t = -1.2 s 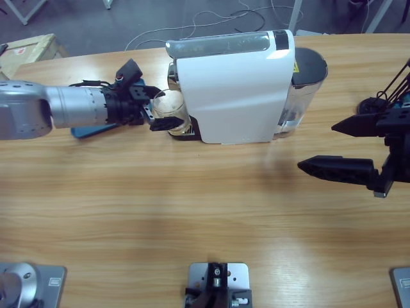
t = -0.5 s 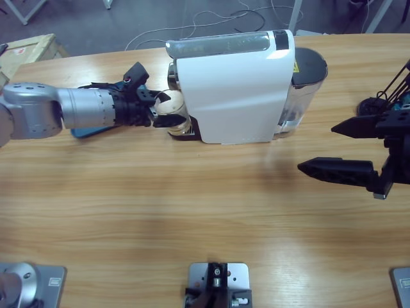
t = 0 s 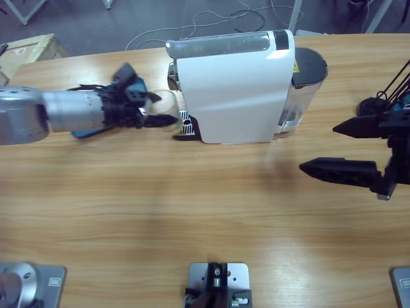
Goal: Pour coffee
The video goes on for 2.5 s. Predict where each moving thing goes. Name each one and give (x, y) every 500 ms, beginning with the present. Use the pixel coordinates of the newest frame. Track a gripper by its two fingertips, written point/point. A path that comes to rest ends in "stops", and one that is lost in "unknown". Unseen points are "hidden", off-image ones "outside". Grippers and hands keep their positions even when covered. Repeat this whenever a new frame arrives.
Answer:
clear glass cup with coffee: (165, 112) (140, 107) (116, 101) (97, 97) stops
left gripper: (178, 119)/(161, 98) (147, 100)/(128, 86) (115, 81)/(96, 73) (82, 78)/(62, 71) (41, 139)/(26, 111) (19, 152)/(4, 120)
right gripper: (299, 166)/(332, 130) (303, 164)/(337, 127) (307, 161)/(342, 124) (323, 157)/(355, 120) (383, 145)/(401, 111) outside

